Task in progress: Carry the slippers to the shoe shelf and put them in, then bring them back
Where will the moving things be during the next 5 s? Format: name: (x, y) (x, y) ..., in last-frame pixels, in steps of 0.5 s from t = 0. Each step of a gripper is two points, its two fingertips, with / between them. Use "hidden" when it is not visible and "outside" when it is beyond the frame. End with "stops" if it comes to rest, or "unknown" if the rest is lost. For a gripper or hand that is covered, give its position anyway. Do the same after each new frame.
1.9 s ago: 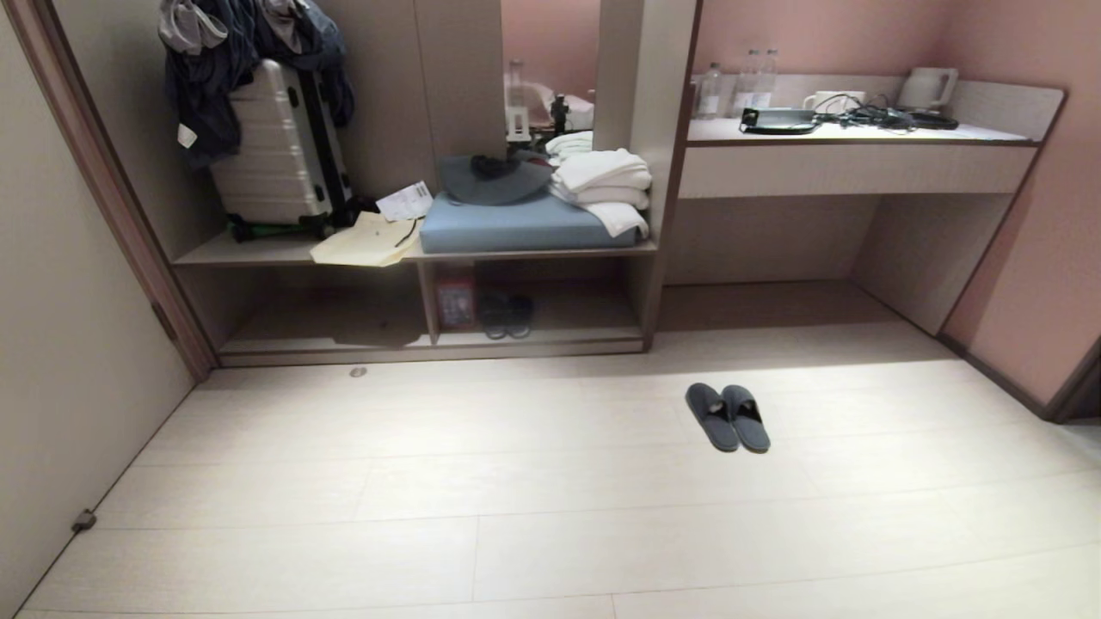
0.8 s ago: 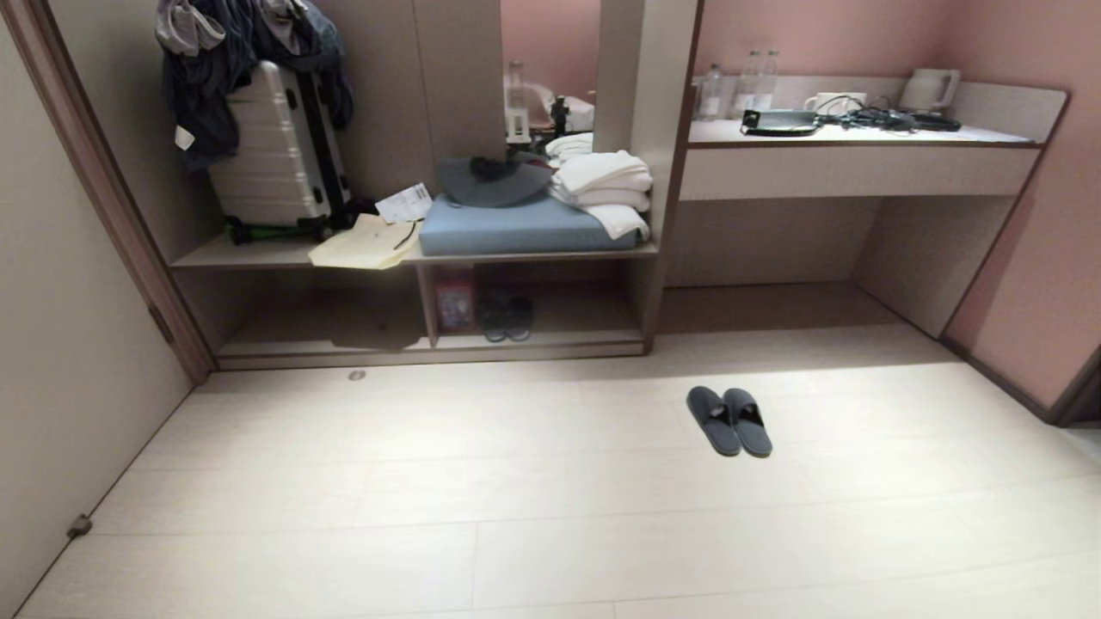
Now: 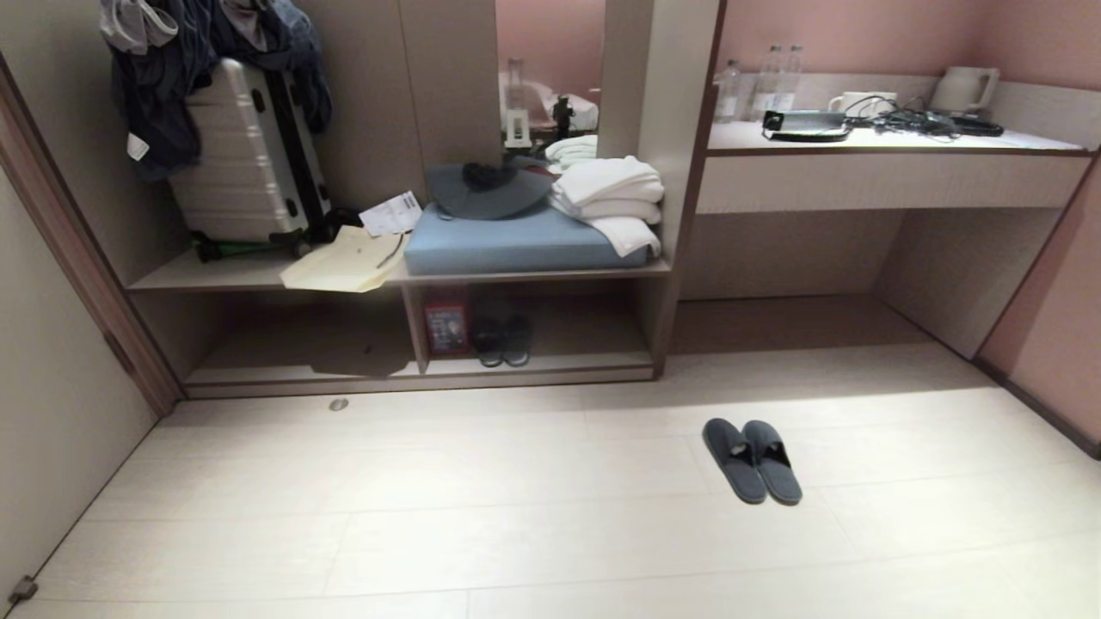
dark gray slipper: (733, 459) (744, 477) (755, 495) (733, 499) (696, 500) (678, 503) (672, 505) (677, 524) (689, 561) (697, 587) (698, 578)
dark gray slipper: (772, 461) (785, 479) (797, 496) (774, 500) (739, 503) (720, 506) (713, 508) (721, 527) (737, 566) (748, 593) (750, 583)

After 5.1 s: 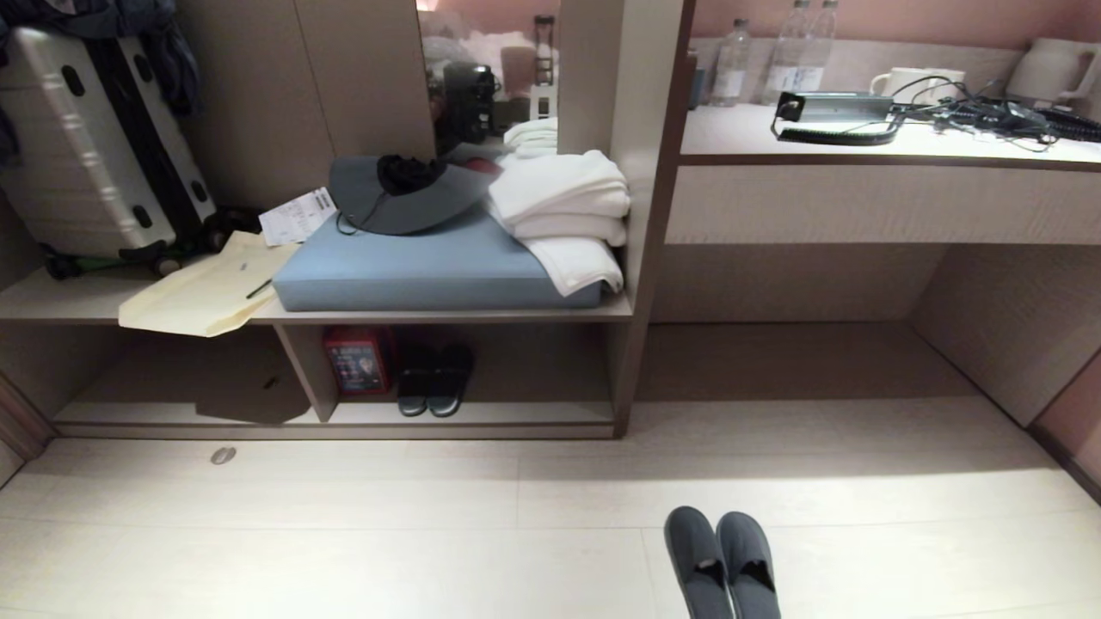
dark gray slipper: (698, 574) (700, 548) (703, 525) (707, 501) (711, 478) (718, 456) (728, 434) (739, 414) (753, 394) (772, 374) (797, 353)
dark gray slipper: (750, 579) (752, 554) (754, 530) (759, 506) (767, 484) (775, 461) (786, 441) (802, 421) (821, 401) (843, 381) (871, 361)

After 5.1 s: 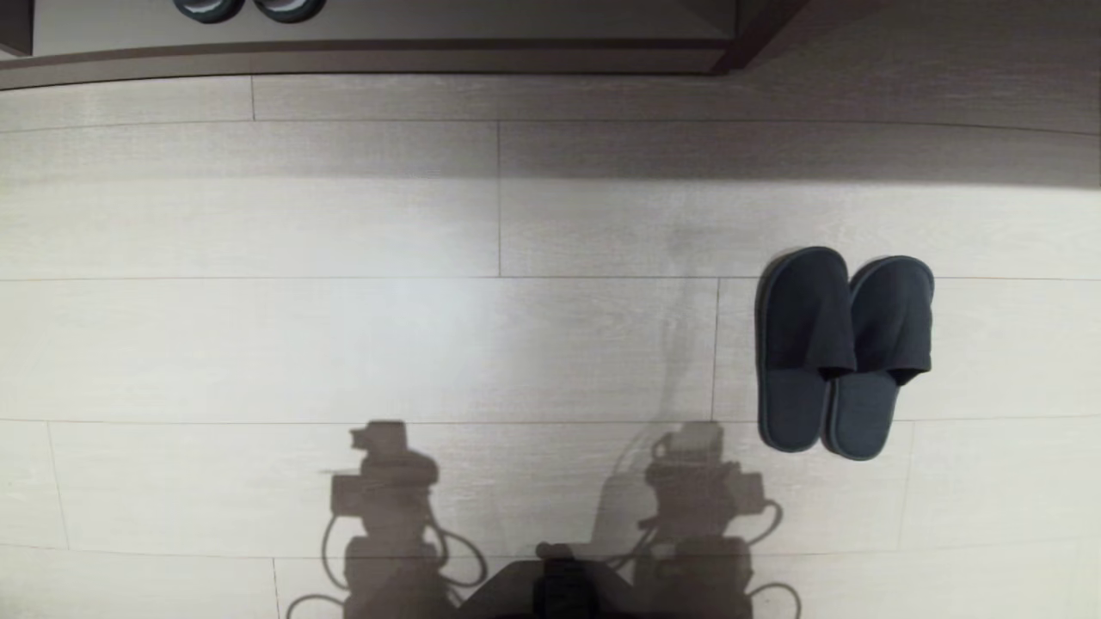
dark gray slipper: (803, 347) (824, 332) (829, 328) (829, 328) (829, 328) (829, 328) (829, 328) (829, 328) (828, 328) (834, 328) (847, 327)
dark gray slipper: (879, 356) (904, 342) (910, 339) (910, 339) (910, 339) (910, 339) (910, 339) (911, 337) (911, 334) stops
robot's right gripper: outside outside outside outside (960, 421)/(963, 421) (883, 407)/(928, 403) (854, 398)/(926, 394) (843, 369)/(924, 364) (834, 348)/(918, 342) (829, 340)/(912, 333) (861, 339)/(883, 337)

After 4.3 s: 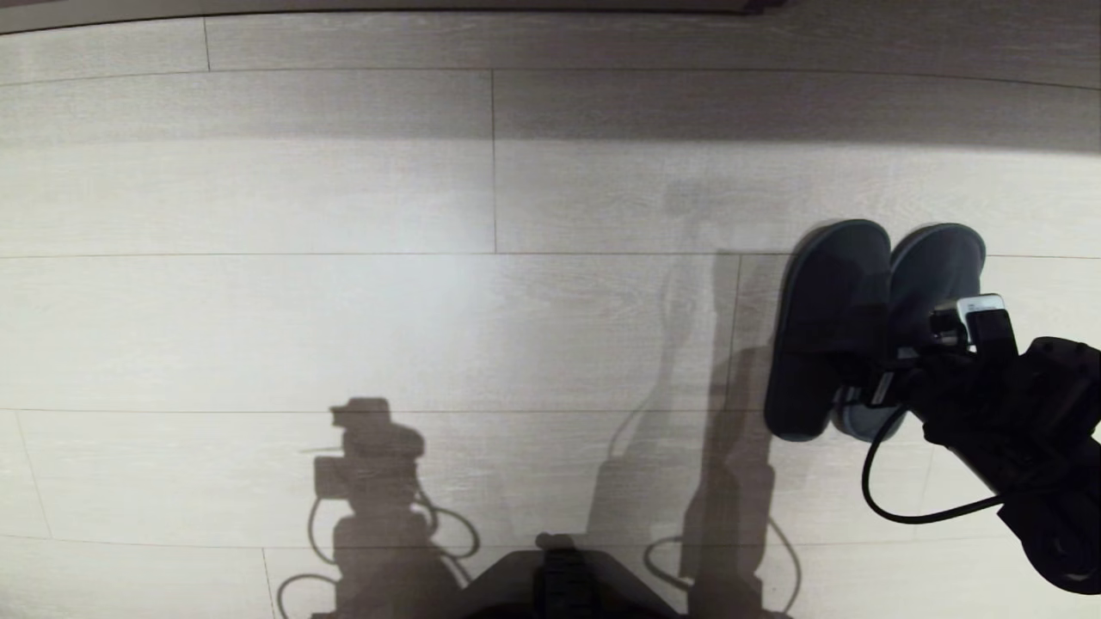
dark gray slipper: (828, 328) (841, 328) (855, 327) (894, 313) (993, 335) (1053, 395) hidden hidden (1090, 600) stops
dark gray slipper: (910, 332) (917, 332) (923, 332) (958, 319) (1045, 353) (1087, 430) hidden hidden hidden hidden hidden
robot's right gripper: (831, 344)/(915, 337) (844, 335)/(899, 330) (873, 343)/(876, 343) (907, 327)/(910, 326) (1024, 313)/(1027, 312) outside outside outside outside stops

